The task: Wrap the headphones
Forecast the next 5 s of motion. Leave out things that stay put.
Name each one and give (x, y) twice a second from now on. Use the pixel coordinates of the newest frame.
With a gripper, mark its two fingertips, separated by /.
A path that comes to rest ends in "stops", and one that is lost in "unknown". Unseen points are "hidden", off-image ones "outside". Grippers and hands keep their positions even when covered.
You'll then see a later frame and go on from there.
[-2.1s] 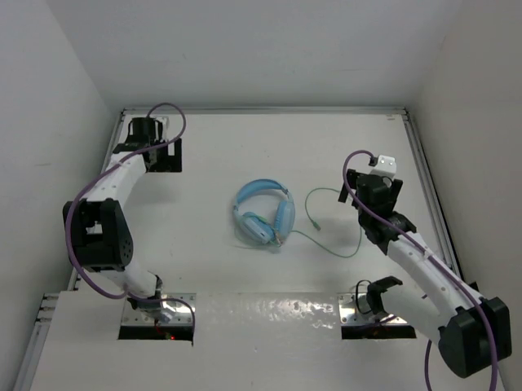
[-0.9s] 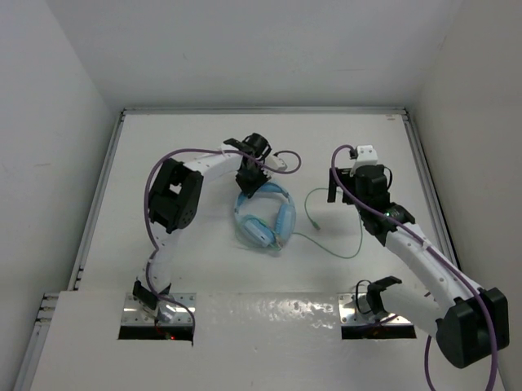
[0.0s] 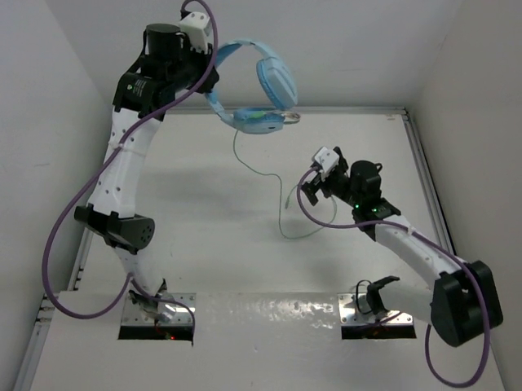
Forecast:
light blue headphones: (254, 87) (248, 85) (246, 90) (243, 93) (237, 85) (236, 78) (236, 79) (236, 79) (235, 82) (237, 88) (242, 97)
green headphone cable: (281, 195) (279, 195) (272, 190) (258, 184) (252, 186) (259, 184) (253, 186) (254, 184) (254, 184) (254, 186) (256, 177)
robot's left gripper: (211, 75)/(213, 76) (206, 80)/(208, 81) (201, 92)/(202, 92) (207, 108)/(209, 108) (206, 100)/(208, 99) (203, 89)/(204, 89) (203, 91)/(204, 90) (202, 91)/(203, 90) (202, 93)/(204, 92) (203, 98)/(205, 98) (205, 102)/(206, 101)
robot's right gripper: (299, 184)/(318, 161) (264, 201)/(279, 179) (272, 191)/(272, 191) (222, 176)/(222, 176) (233, 207)/(249, 191) (261, 212)/(277, 188) (242, 223)/(253, 199) (251, 207)/(274, 195) (310, 184)/(318, 187) (305, 211)/(317, 217) (305, 209)/(305, 209)

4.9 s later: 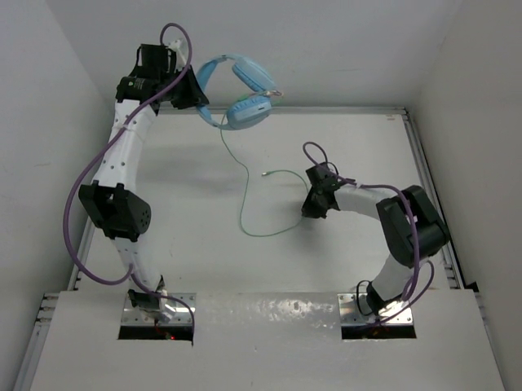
light blue headphones: (237, 92) (259, 111) (278, 166) (276, 202) (269, 200) (267, 200) (267, 198) (264, 197) (258, 176) (253, 166) (252, 189)
green headphone cable: (254, 187) (261, 144) (296, 139) (304, 151) (305, 144) (304, 150) (306, 152) (303, 151) (278, 143) (260, 117) (295, 124)
robot's left gripper: (204, 101)/(205, 101) (228, 115)/(229, 115) (251, 152)/(252, 152) (253, 192)/(253, 193) (244, 179)/(245, 180) (241, 179)/(242, 180) (244, 173)/(245, 174) (238, 178)/(239, 179) (227, 167)/(228, 167) (224, 161)/(225, 162) (230, 174)/(231, 175)
robot's right gripper: (306, 214)/(306, 214) (296, 121)/(296, 121) (362, 75)/(362, 75) (388, 69)/(388, 69) (401, 54)/(401, 54) (403, 66)/(403, 66) (412, 67)/(412, 67) (405, 68)/(405, 68) (282, 68)/(282, 68) (248, 51)/(248, 51) (346, 11)/(346, 11)

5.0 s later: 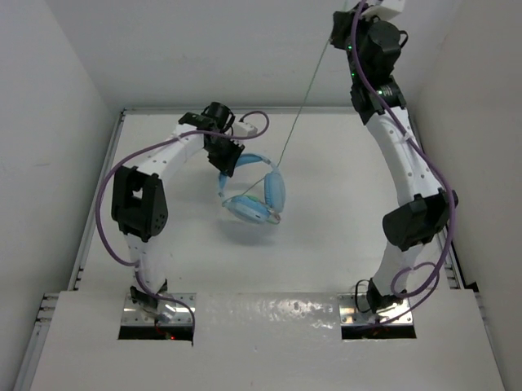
light blue headphones: (252, 189) (259, 193) (263, 198) (260, 186) (256, 167) (250, 152) (245, 140) (242, 123) (234, 92) (232, 84) (235, 82)
green headphone cable: (294, 124) (300, 136) (302, 145) (282, 143) (255, 137) (231, 148) (215, 162) (219, 168) (219, 147) (216, 139) (218, 137)
robot's left gripper: (229, 174)/(230, 175) (239, 176)/(240, 177) (244, 173)/(245, 174) (243, 181)/(244, 181) (228, 166)/(229, 166) (222, 149)/(224, 149) (219, 142)/(220, 143) (215, 130)/(216, 130) (196, 92)/(198, 92) (192, 89)/(194, 89) (195, 86)/(197, 86)
robot's right gripper: (340, 11)/(340, 11) (372, 19)/(372, 19) (385, 23)/(385, 23) (294, 37)/(294, 37) (236, 65)/(236, 65) (182, 154)/(182, 154) (191, 191)/(191, 191) (210, 224)/(214, 195) (221, 190)/(239, 175) (217, 174)/(238, 169) (224, 162)/(224, 162)

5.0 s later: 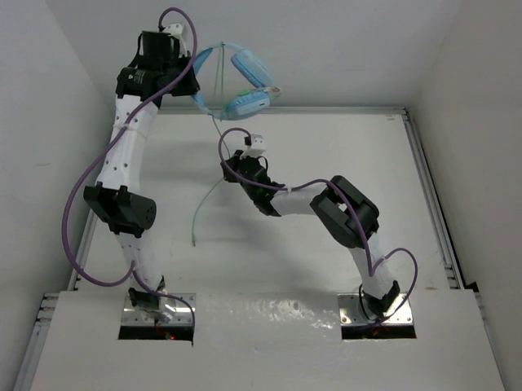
light blue headphones: (234, 81) (251, 104) (265, 154) (260, 159) (244, 174) (238, 186) (237, 191) (238, 191) (239, 191) (242, 192) (254, 194)
green headphone cable: (218, 137) (234, 141) (261, 150) (260, 154) (254, 172) (248, 190) (246, 194) (247, 195) (247, 195) (255, 185) (265, 177)
robot's left gripper: (195, 86)/(197, 86) (219, 97)/(220, 97) (239, 131)/(241, 133) (233, 134)/(234, 136) (226, 143)/(227, 145) (218, 162)/(219, 163) (218, 165)/(219, 167) (219, 166)/(220, 167) (220, 166)/(221, 167) (221, 170)/(222, 172) (229, 170)/(230, 171)
robot's right gripper: (224, 162)/(224, 162) (248, 144)/(248, 144) (281, 125)/(281, 125) (286, 142)/(286, 142) (282, 138)/(283, 138) (276, 160)/(283, 159) (318, 161)/(336, 167) (315, 190)/(329, 195) (318, 197)/(318, 197) (347, 141)/(347, 141) (360, 111)/(360, 111)

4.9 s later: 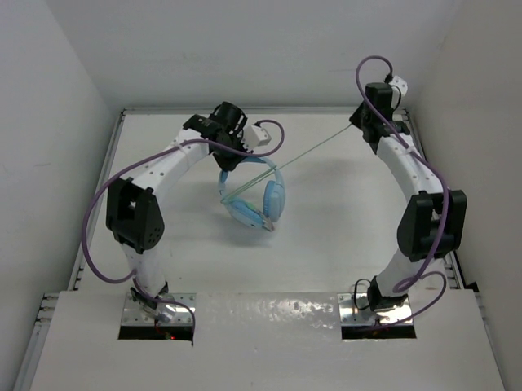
light blue headphones: (253, 192) (256, 201) (254, 182) (254, 176) (254, 170) (253, 166) (250, 161) (238, 157) (229, 154) (225, 154) (178, 167)
green headphone cable: (267, 174) (261, 184) (249, 175) (246, 171) (246, 167) (245, 165) (243, 161) (232, 160) (221, 159) (217, 158) (172, 173)
robot's left gripper: (229, 167)/(230, 168) (233, 181)/(234, 183) (234, 173)/(235, 173) (233, 168)/(234, 169) (226, 166)/(228, 167) (227, 163)/(228, 163) (222, 157)/(223, 158) (213, 158)/(215, 158) (196, 156)/(197, 156) (196, 156)/(197, 156) (139, 176)/(141, 175)
robot's right gripper: (361, 115)/(361, 115) (324, 89)/(324, 89) (242, 130)/(242, 130) (204, 168)/(204, 168) (214, 192)/(214, 192) (214, 205)/(221, 195) (201, 224)/(214, 197) (218, 174)/(239, 153) (289, 135)/(315, 133) (294, 139)/(320, 136) (296, 144)/(322, 141)

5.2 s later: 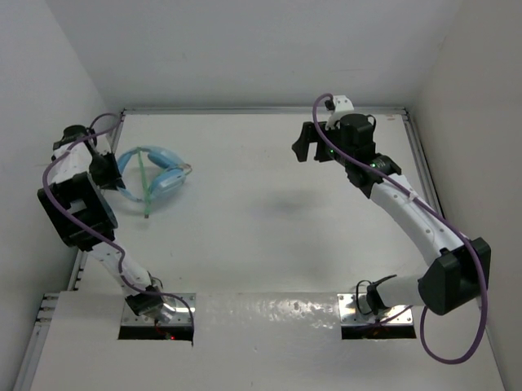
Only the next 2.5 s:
light blue headphones: (152, 174) (142, 189) stops
green headphone cable: (146, 182) (137, 195) stops
robot's left gripper: (122, 188)/(123, 188) (115, 204)/(117, 203) (112, 203)/(126, 196) (84, 196)/(107, 191) (78, 249)/(102, 245) (89, 264)/(111, 263)
robot's right gripper: (295, 145)/(321, 141) (292, 148)/(317, 144) (292, 148)/(318, 144) (301, 163)/(328, 160) (325, 175)/(354, 176) (330, 178)/(360, 178)

